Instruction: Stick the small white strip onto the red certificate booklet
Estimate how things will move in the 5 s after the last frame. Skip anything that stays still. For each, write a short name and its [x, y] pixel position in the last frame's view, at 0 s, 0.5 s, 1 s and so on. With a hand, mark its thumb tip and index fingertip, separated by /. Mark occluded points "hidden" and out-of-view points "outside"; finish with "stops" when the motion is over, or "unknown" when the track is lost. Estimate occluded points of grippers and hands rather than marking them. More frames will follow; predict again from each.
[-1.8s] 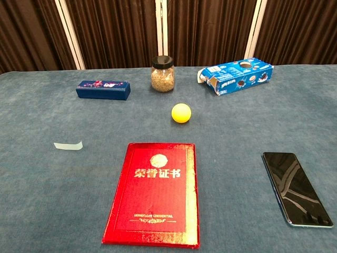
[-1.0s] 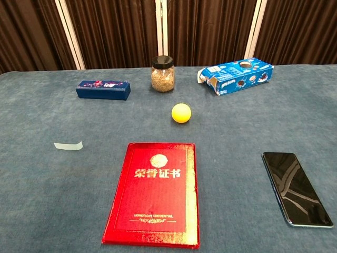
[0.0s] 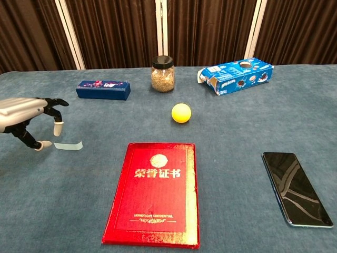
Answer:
small white strip: [68, 146] [68, 146] [69, 147] [91, 138] [132, 153] [149, 169] [151, 172] stops
left robot hand: [51, 143]/[57, 135] [55, 145]/[59, 140] [59, 147]/[60, 145] [81, 138]/[82, 136] [122, 147]/[123, 145] [139, 165]/[158, 151] [132, 144]/[173, 96] [39, 88]/[59, 17] outside outside outside
right robot hand: outside outside outside outside outside outside outside outside [336, 117]/[321, 94] [237, 128]/[217, 130] [180, 149]/[162, 160]

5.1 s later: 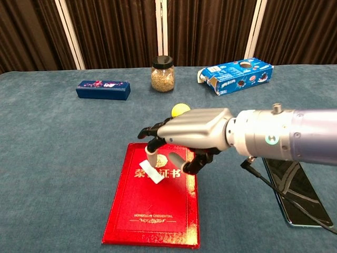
small white strip: [152, 172] [152, 172] [152, 172] [162, 175] [154, 178] [154, 178] [152, 178] [151, 178] [153, 178] [156, 178] [158, 179]
right robot hand: [171, 154]/[153, 166] [171, 167]/[156, 178] [174, 173]/[161, 183] [181, 173]/[166, 184] [173, 179]/[161, 188] [170, 172]/[158, 182] [169, 175]/[156, 186] [169, 181]/[157, 191] [172, 180]/[160, 191] [175, 178]/[163, 189] [174, 148]/[160, 158]

